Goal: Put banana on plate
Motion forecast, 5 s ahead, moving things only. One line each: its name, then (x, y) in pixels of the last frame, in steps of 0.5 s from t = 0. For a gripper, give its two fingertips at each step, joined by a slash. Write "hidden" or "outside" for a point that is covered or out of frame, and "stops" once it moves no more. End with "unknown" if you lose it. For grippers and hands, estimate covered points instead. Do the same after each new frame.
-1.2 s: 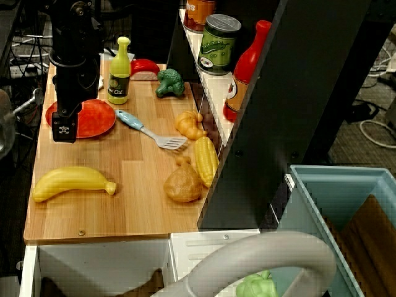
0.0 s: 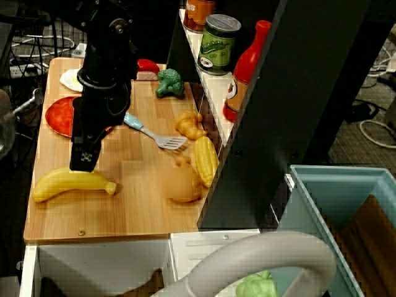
yellow banana: (73, 182) (71, 182) (69, 182) (81, 162) (86, 140) (85, 116) (82, 108) (80, 121) stops
black robot gripper: (82, 170)/(87, 139) (72, 185)/(78, 156) (63, 199)/(68, 174) (75, 178)/(79, 155) (81, 155)/(85, 134) (79, 130)/(84, 111) (78, 115)/(82, 95) stops

